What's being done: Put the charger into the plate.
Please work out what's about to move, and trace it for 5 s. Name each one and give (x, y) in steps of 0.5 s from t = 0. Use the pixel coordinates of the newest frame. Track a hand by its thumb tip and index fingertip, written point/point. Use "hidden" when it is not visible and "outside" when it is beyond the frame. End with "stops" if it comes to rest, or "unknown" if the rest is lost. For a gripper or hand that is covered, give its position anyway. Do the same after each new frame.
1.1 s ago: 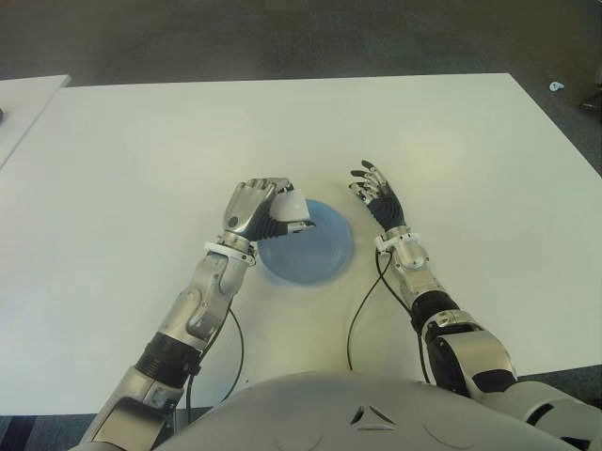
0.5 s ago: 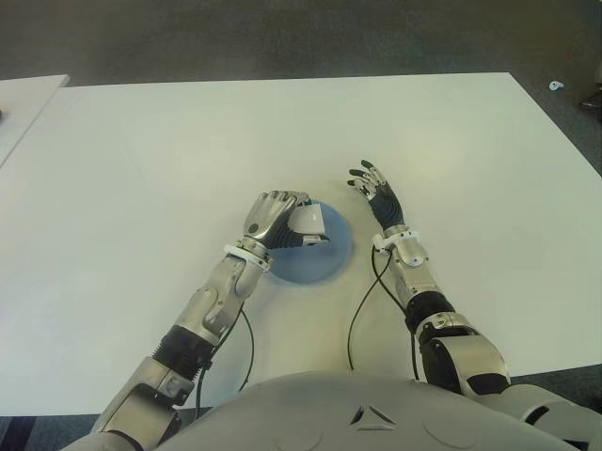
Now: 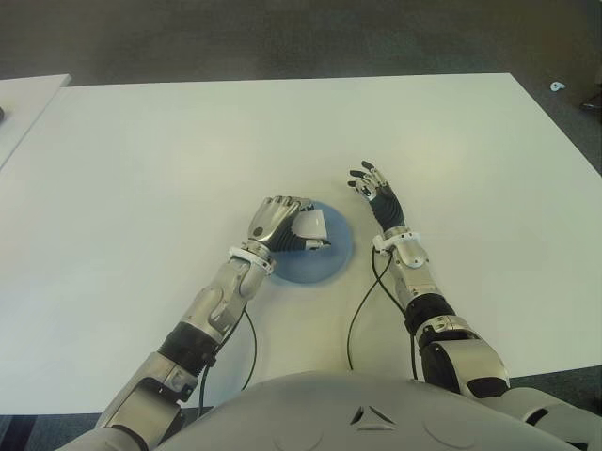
left robot hand: (329, 243)/(312, 207) (325, 244)/(312, 198) (321, 240)/(310, 189) (313, 232)/(300, 174) (275, 197)/(253, 148) (217, 173)/(204, 151) (219, 183)/(214, 168) (221, 190)/(216, 171) (223, 192)/(220, 173) (227, 190)/(224, 173) (229, 189)/(228, 172)
right robot hand: (349, 183)/(350, 173) (347, 185)/(349, 173) (347, 185)/(349, 172) (347, 185)/(350, 172) (347, 184)/(350, 172) (348, 184)/(351, 172) (349, 183)/(352, 171) (353, 183)/(355, 171) (359, 182)/(361, 171) (371, 181)/(374, 170) (382, 179)/(386, 169)

